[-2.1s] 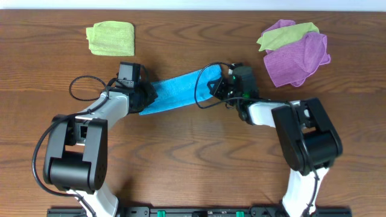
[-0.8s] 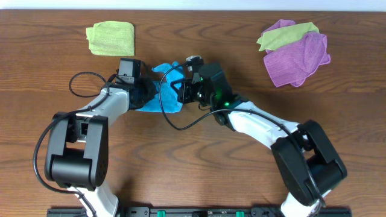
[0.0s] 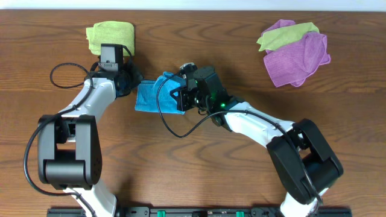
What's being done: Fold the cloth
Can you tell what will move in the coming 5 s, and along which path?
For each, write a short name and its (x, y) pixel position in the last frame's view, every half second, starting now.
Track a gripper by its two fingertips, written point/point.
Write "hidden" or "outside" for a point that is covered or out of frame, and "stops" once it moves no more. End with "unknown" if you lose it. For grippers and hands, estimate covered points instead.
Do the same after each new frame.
blue cloth: (160, 95) (160, 95) (160, 97) (159, 99) stops
robot's left gripper: (137, 78)/(137, 78) (135, 77)/(135, 77) (121, 75)/(122, 74) (121, 75)/(121, 74) (121, 75)/(121, 74) (121, 75)/(121, 74) (121, 75)/(121, 74) (121, 74)/(121, 74) (121, 74)/(121, 74) (121, 73)/(121, 73) (119, 75)/(123, 71)
robot's right gripper: (171, 93)/(171, 93) (163, 94)/(163, 94) (159, 102)/(159, 102) (161, 103)/(161, 103) (164, 104)/(164, 104) (161, 100)/(161, 100) (160, 100)/(160, 100) (154, 106)/(154, 106) (152, 103)/(152, 103) (138, 105)/(149, 97) (143, 96)/(163, 86)

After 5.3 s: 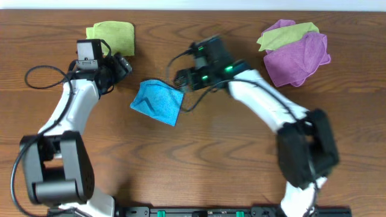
blue cloth: (159, 102) (159, 102) (159, 102) (159, 102) (161, 101) (162, 89) (150, 54) (130, 22) (120, 22) (117, 32) (114, 36)
robot's left gripper: (109, 79)/(128, 63) (115, 95)/(133, 76) (125, 115)/(141, 95) (131, 116)/(144, 97) (138, 109)/(150, 93) (150, 99)/(150, 99) (140, 40)/(140, 40) (121, 12)/(121, 12) (110, 11)/(110, 11) (104, 25)/(104, 25) (98, 40)/(102, 36)
robot's right gripper: (174, 82)/(198, 76) (247, 92)/(274, 89) (267, 130)/(294, 132) stops

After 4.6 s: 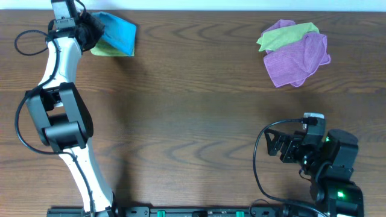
robot's left gripper: (102, 28)/(102, 28) (96, 41)/(102, 34) (78, 49)/(93, 30) (67, 45)/(87, 26) (78, 60)/(101, 45) (92, 71)/(116, 57) (95, 89)/(120, 78) (95, 118)/(121, 109) (98, 146)/(125, 139) (101, 154)/(129, 152) (98, 160)/(127, 157)

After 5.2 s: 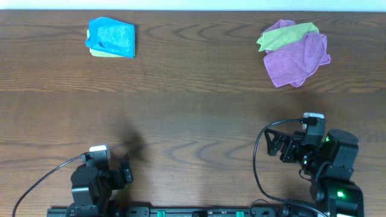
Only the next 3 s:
robot's right gripper: (266, 130)/(293, 133) (266, 130)/(293, 133) (266, 133)/(292, 136) (268, 145)/(297, 147) (261, 154)/(290, 151) stops

